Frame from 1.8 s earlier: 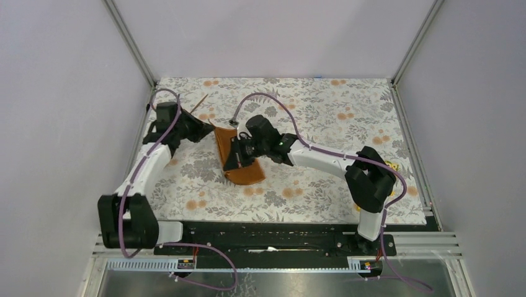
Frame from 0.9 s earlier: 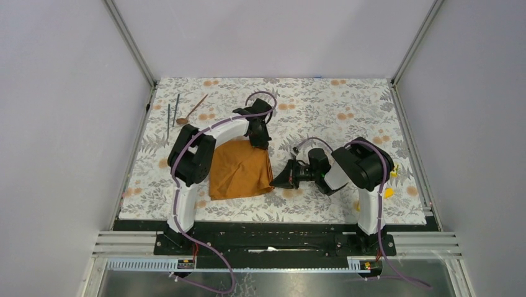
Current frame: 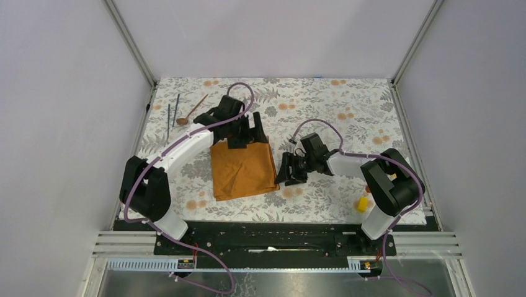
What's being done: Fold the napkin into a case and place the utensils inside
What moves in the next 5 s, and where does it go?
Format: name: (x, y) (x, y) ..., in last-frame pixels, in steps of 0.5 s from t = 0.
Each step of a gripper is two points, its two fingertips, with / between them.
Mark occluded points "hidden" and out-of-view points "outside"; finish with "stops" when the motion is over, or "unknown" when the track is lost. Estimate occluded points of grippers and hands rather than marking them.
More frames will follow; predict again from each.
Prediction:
orange cloth napkin: (244, 169) (244, 169) (251, 162) (258, 153) (263, 146) stops
robot's left gripper: (247, 146)/(267, 141) (231, 160)/(251, 154) (220, 164)/(240, 157) (223, 163)/(238, 151) (234, 146)/(243, 136) (231, 147)/(236, 143) (229, 157)/(232, 154) (228, 158)/(233, 153) (227, 154)/(234, 150) (227, 160)/(232, 156) (227, 161)/(232, 157)
robot's right gripper: (275, 182)/(285, 184) (275, 186)/(280, 186) (281, 187)/(281, 187) (297, 147)/(297, 147) (284, 121)/(297, 119) (240, 114)/(247, 118) (236, 119)/(243, 122) (237, 113)/(243, 116) (238, 111)/(246, 115) (262, 109)/(269, 113) (280, 131)/(286, 134)

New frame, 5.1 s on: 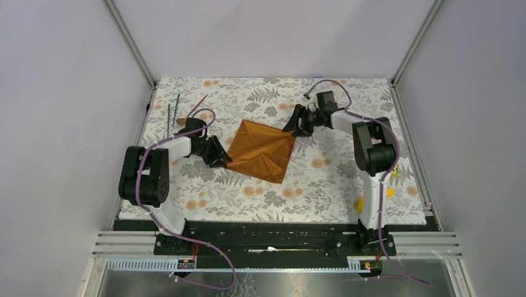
orange cloth napkin: (261, 151) (259, 151) (259, 151) (259, 151) (259, 151) (260, 152) (257, 158) (259, 161) (260, 159) (261, 160) (261, 165)
robot's left gripper: (226, 164)/(231, 160) (204, 143)/(218, 132) (188, 143)/(203, 130) (188, 148)/(202, 134) (188, 147)/(202, 133) (189, 150)/(203, 137) (210, 180)/(219, 163) (222, 183)/(228, 165) (226, 177)/(229, 164) (226, 176)/(229, 167) (224, 172)/(225, 171)
robot's right gripper: (283, 131)/(291, 135) (258, 172)/(269, 155) (266, 188)/(271, 173) (271, 186)/(275, 173) (274, 186)/(277, 177) (277, 179)/(277, 179) (271, 189)/(271, 189) (270, 183)/(270, 183) (268, 181)/(268, 181) (268, 179)/(268, 179) (268, 188)/(268, 188)

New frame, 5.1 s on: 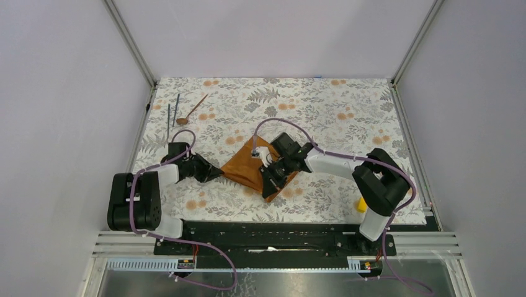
orange cloth napkin: (261, 168) (259, 180) (263, 178) (258, 177) stops
robot's left gripper: (222, 173)/(222, 172) (219, 169)/(220, 169) (222, 164)/(223, 163) (208, 167)/(208, 166) (206, 170)/(206, 169) (219, 165)/(219, 165) (217, 160)/(225, 155) (213, 175)/(231, 167) (215, 180)/(231, 174) (221, 175)/(225, 173) (217, 169)/(217, 169)
robot's right gripper: (264, 196)/(264, 196) (253, 209)/(253, 209) (259, 205)/(259, 205) (254, 196)/(254, 196) (251, 205)/(251, 205) (258, 205)/(258, 205) (264, 212)/(264, 212) (263, 211)/(263, 211) (263, 210)/(263, 210) (263, 209)/(263, 209) (258, 205)/(258, 205)

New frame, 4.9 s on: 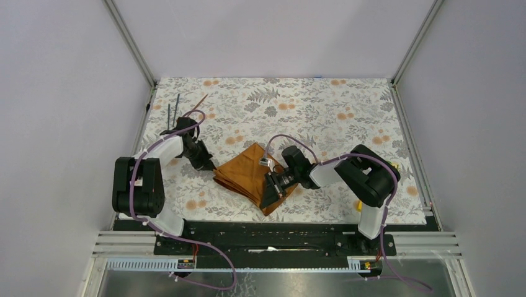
orange cloth napkin: (256, 178) (256, 177) (256, 178) (252, 176) (248, 173) (252, 175) (257, 176) (261, 174) (266, 174) (270, 173) (272, 171)
robot's left gripper: (216, 169)/(216, 169) (207, 176)/(217, 168) (211, 190)/(223, 175) (216, 174)/(217, 172) (209, 161)/(209, 161) (219, 159)/(219, 159) (232, 156)/(233, 156) (234, 152)/(234, 152) (245, 147)/(245, 147) (252, 148)/(252, 148) (255, 146)/(256, 146)
robot's right gripper: (260, 207)/(260, 207) (256, 204)/(256, 204) (258, 206)/(258, 206) (255, 207)/(255, 207) (245, 202)/(245, 202) (251, 203)/(251, 203) (257, 203)/(257, 203) (259, 202)/(259, 202) (261, 200)/(261, 200) (266, 201)/(269, 201) (270, 182)/(283, 178)

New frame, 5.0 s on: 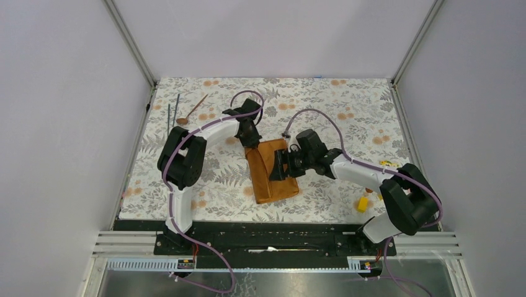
robot's left gripper: (255, 146)/(256, 146) (256, 146)/(257, 146) (256, 145)/(260, 144) (254, 134)/(267, 128) (254, 146)/(263, 143) (262, 143)/(266, 143) (264, 143)/(266, 143) (267, 144)/(267, 144) (268, 144)/(268, 144) (273, 143)/(273, 143) (273, 144)/(273, 144)
robot's right gripper: (270, 178)/(283, 175) (259, 156)/(267, 156) (259, 154)/(259, 154) (265, 154)/(265, 154) (270, 155)/(270, 155) (270, 155)/(270, 155) (270, 155)/(270, 155) (274, 150)/(279, 153) (281, 150)/(281, 150) stops

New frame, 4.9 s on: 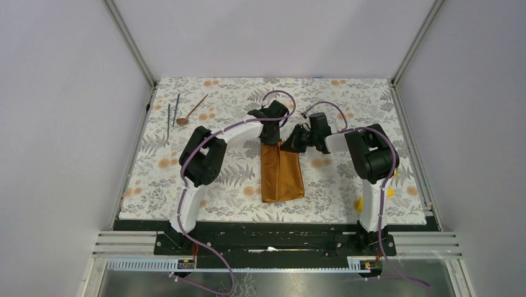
robot's left gripper: (273, 144)/(273, 144) (272, 144)/(272, 144) (273, 144)/(273, 144) (273, 144)/(273, 144) (273, 143)/(273, 143) (268, 143)/(280, 142) (266, 141)/(267, 141) (269, 155)/(269, 155) stops
robot's right gripper: (280, 148)/(280, 148) (281, 156)/(287, 159) (276, 186)/(282, 189) (275, 190)/(279, 192) (278, 189)/(278, 189) (282, 187)/(282, 187) (284, 187)/(284, 187) (283, 182)/(287, 183) (254, 169)/(260, 171) (259, 188)/(265, 188) (276, 203)/(283, 203)

